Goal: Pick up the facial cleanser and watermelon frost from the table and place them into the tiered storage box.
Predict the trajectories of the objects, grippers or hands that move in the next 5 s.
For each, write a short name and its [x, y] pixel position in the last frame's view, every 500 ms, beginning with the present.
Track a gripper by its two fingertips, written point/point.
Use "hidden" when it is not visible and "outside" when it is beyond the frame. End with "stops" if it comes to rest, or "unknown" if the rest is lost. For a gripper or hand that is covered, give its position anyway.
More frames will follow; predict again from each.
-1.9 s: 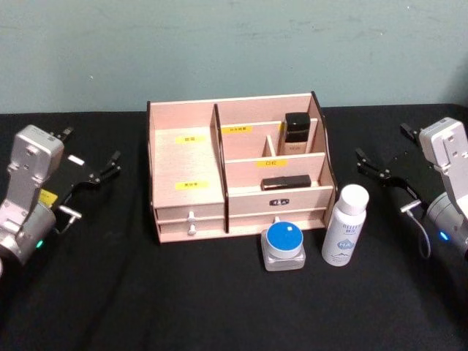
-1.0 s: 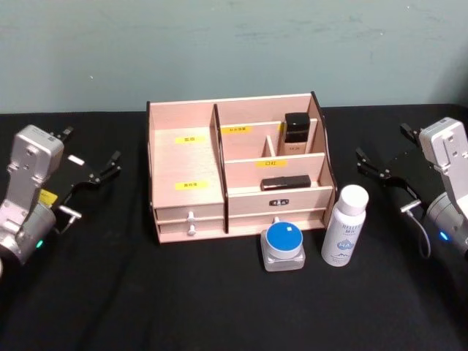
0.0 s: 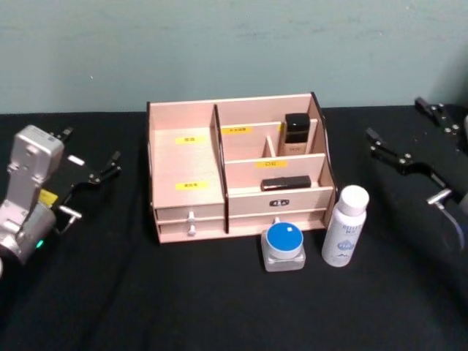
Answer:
white spray bottle: [344, 226] [344, 226] [344, 226] [344, 226] [344, 226] [344, 226] [344, 226] [344, 226] [345, 226] [345, 221] [344, 208]
robot's right gripper: [374, 133]/[420, 102] [377, 160]/[424, 121] [368, 215]/[407, 174] [359, 239]/[393, 202] [346, 236]/[380, 201] [339, 230]/[371, 197] [332, 230]/[364, 198] [330, 229]/[361, 197] [335, 222]/[355, 202] [336, 221]/[356, 202] [338, 209]/[357, 187]

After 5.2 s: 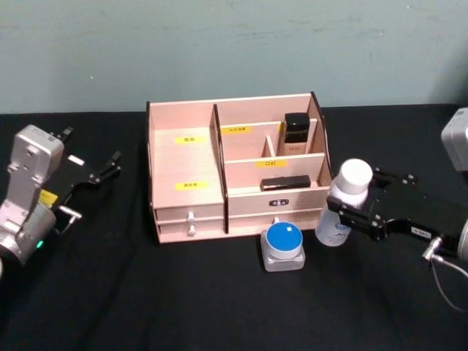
white spray bottle: [344, 203] [314, 169] [277, 138] [262, 123] [255, 115] [254, 117] [255, 130] [255, 137] [253, 139] stops
robot's right gripper: [333, 199]/[353, 175] [302, 158]/[322, 134] [263, 129]/[284, 107] [246, 115]/[267, 95] [242, 109]/[262, 90] [244, 111]/[264, 92] [246, 126]/[265, 108] [248, 135]/[266, 118] [244, 138]/[270, 113] [257, 140]/[290, 109] [294, 189]/[328, 151]

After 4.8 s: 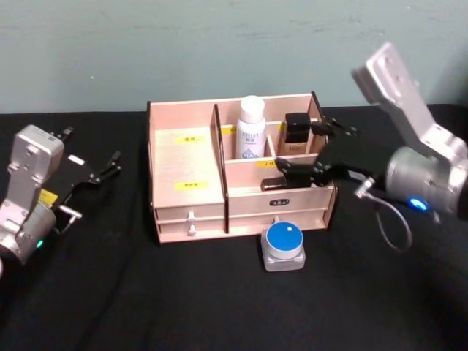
robot's right gripper: [282, 165]/[316, 130] [303, 232]/[339, 194] [300, 282]/[338, 245] [291, 282]/[329, 248] [278, 270]/[316, 238] [275, 259]/[314, 231] [269, 250]/[309, 224] [264, 252]/[304, 226] [266, 251]/[305, 226] [265, 253]/[304, 227] [269, 250]/[300, 229]

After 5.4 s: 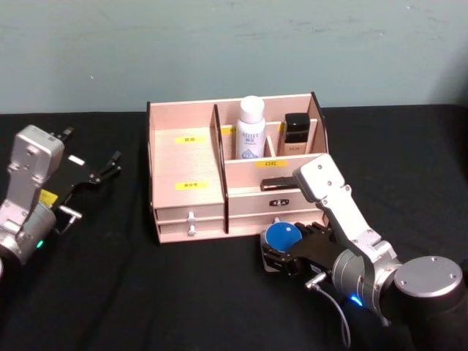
clear jar with blue lid: [282, 247] [259, 233] [236, 218] [213, 203] [201, 186] [201, 168] [196, 166] stops
robot's right gripper: [270, 249]/[298, 230] [267, 248]/[296, 228] [232, 237]/[260, 210] [202, 207]/[231, 182] [188, 188]/[218, 165] [188, 170]/[218, 149] [183, 167]/[212, 147] [184, 167]/[213, 148] [179, 172]/[219, 145] [189, 156]/[231, 126] [229, 132]/[275, 103]

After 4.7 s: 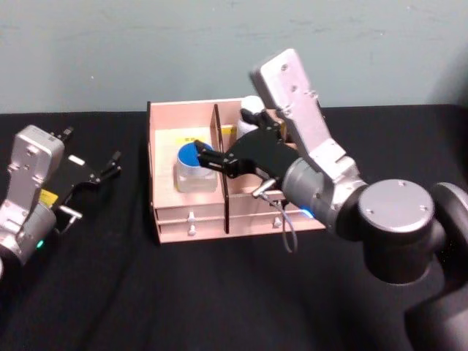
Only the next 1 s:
robot's right gripper: [201, 146]/[244, 115] [255, 123]/[303, 94] [346, 114]/[395, 96]

